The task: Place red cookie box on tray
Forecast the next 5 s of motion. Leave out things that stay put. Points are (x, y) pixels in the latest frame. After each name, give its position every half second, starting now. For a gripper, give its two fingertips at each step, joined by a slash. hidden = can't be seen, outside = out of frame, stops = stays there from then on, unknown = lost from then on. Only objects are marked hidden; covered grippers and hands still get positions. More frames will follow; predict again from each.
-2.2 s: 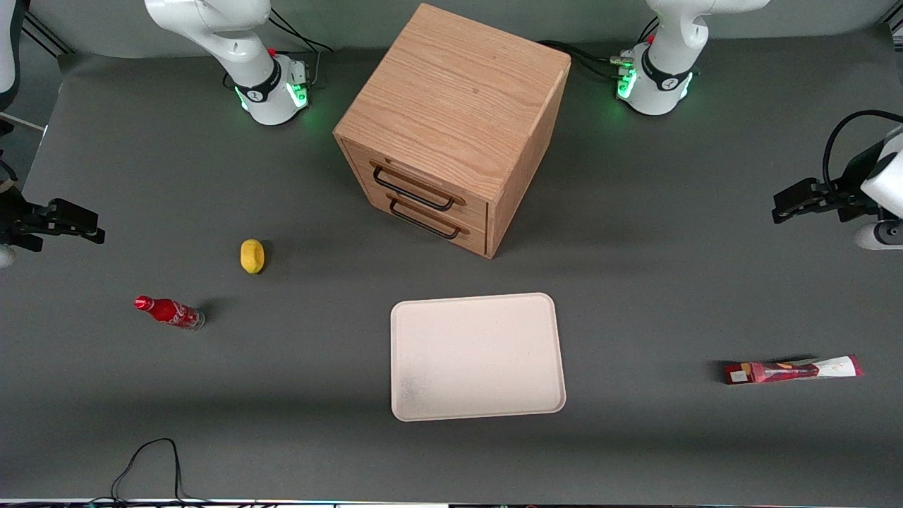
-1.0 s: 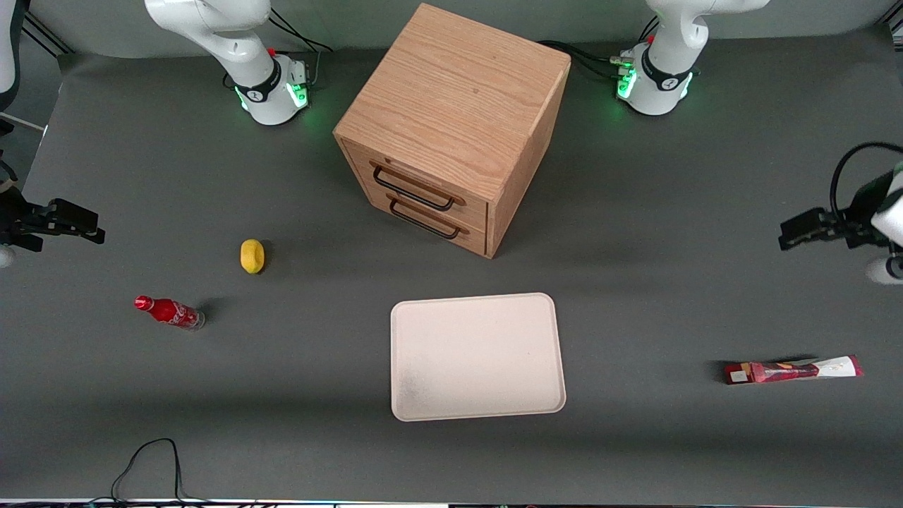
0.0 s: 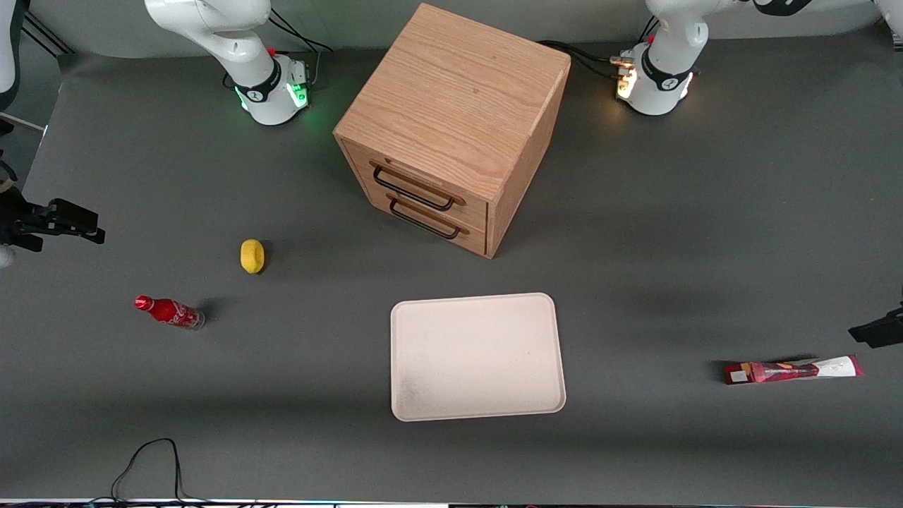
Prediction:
red cookie box: (793, 370) (793, 370) (793, 370) (793, 370) (793, 370) (793, 370) (793, 370) (793, 370) (798, 369) (835, 350) (892, 311)
gripper: (856, 335)/outside outside outside/(900, 299) (878, 376)/(861, 324) (834, 387)/(822, 340) (811, 394)/(800, 350) (803, 395)/(791, 353) (794, 382)/(791, 368) (796, 376)/(795, 374) (839, 355)/(839, 353) outside

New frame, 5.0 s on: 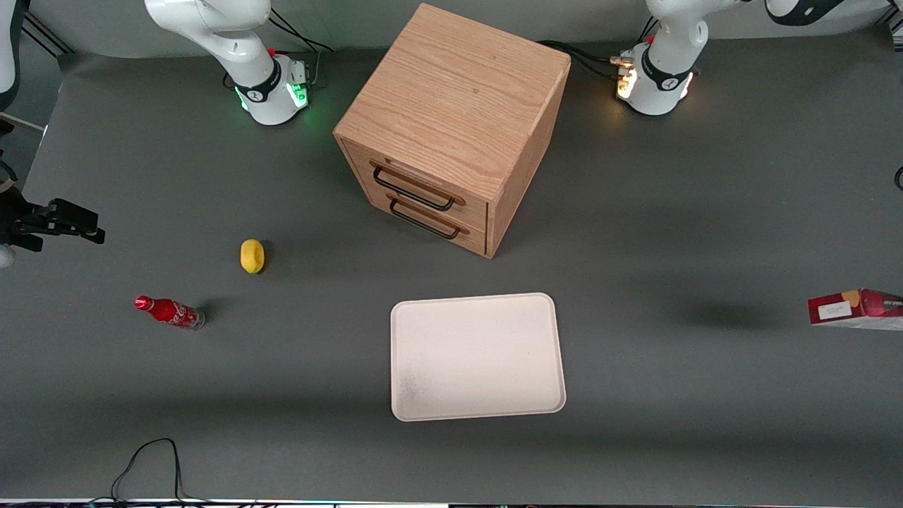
red cookie box: (895, 309) (841, 310) (726, 306) (632, 301) (576, 308) (553, 326) (550, 346) stops
gripper: outside (857, 312)/(857, 310) (708, 308)/(710, 306) (607, 294)/(609, 294) (559, 294)/(561, 294) (545, 334)/(547, 334) (544, 347)/(546, 347) (541, 348)/(543, 348) (531, 349)/(556, 348) (544, 313)/(593, 310) (591, 236)/(652, 231)

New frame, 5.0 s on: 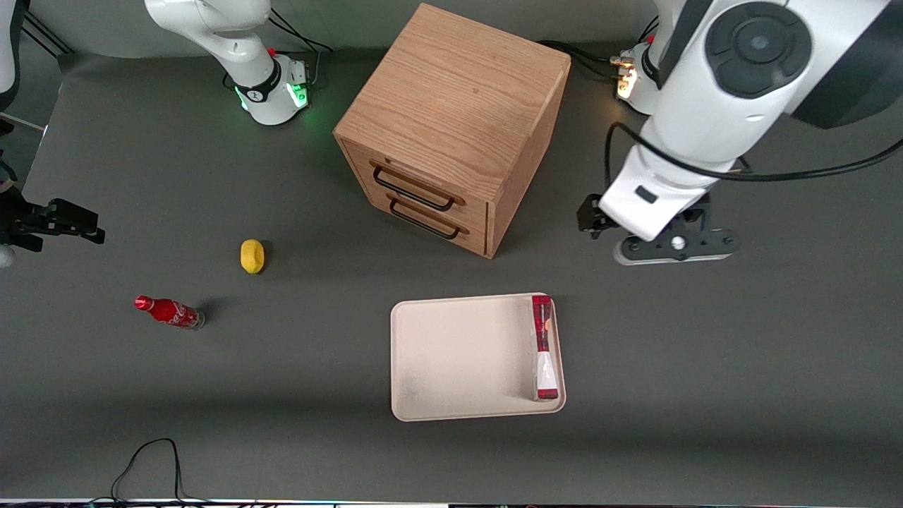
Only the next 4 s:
gripper: (594, 234)/(655, 230) (701, 254)/(761, 250) (790, 255)/(850, 254) (773, 234)/(833, 234) (769, 223)/(830, 224) (768, 219)/(830, 219) (763, 218)/(824, 219) stops

